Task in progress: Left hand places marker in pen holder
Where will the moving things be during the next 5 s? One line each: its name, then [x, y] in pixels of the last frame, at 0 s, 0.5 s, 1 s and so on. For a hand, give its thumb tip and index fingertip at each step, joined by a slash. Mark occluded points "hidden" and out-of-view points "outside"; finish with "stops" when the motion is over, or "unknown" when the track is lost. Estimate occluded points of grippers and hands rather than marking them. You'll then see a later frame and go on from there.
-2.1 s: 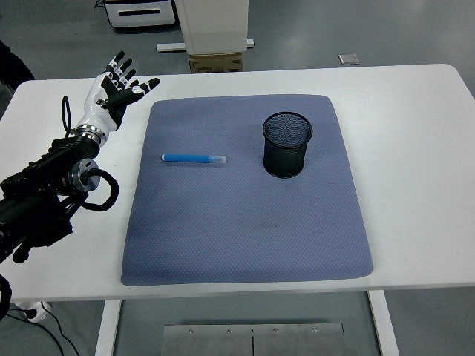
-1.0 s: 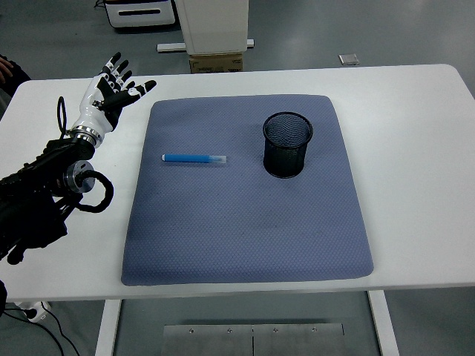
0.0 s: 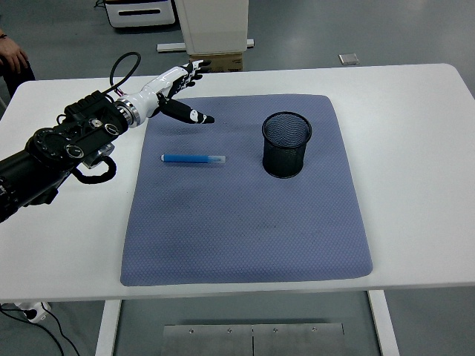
black and white robot hand: [213, 120]/[209, 62] [230, 147]/[247, 88] [210, 169]/[242, 118] [188, 178]/[226, 132] [182, 183]/[221, 140] [183, 186]/[221, 151] [190, 182]/[218, 159] [194, 176]/[214, 162] [195, 173]/[212, 164] [196, 166]/[212, 162] [199, 171]/[215, 165]

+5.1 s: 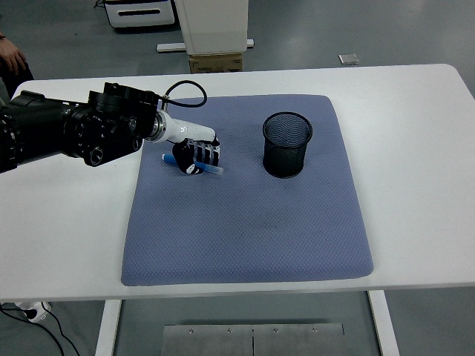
blue marker: [193, 165] [194, 164] [196, 158] [203, 139] [236, 118] [284, 101] [316, 118] [321, 120] [323, 116] [316, 119] [290, 140]
black and white robot hand: [200, 171]/[215, 165] [201, 171]/[215, 167] [201, 166]/[214, 163] [209, 147]/[222, 143] [243, 125]/[256, 119] [290, 107]/[305, 97] [320, 125]/[333, 117] [326, 125]/[336, 116] [327, 119]/[336, 109] [327, 117]/[334, 102] [327, 111]/[332, 70]

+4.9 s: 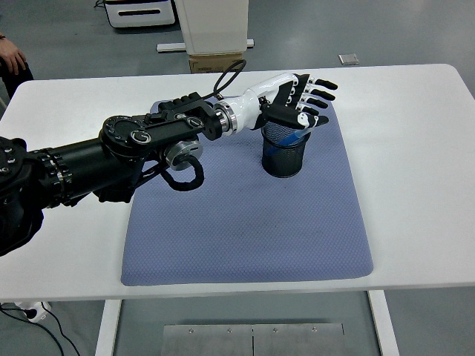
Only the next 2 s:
black and white robot hand: [327, 120]/[336, 88] [299, 92]/[290, 38] [231, 83]/[200, 35] [169, 95]/[136, 69] [130, 95]/[96, 72]
human hand: [26, 59]/[25, 70] [25, 58]/[24, 68] [24, 56]/[23, 64] [17, 52]/[16, 59] outside

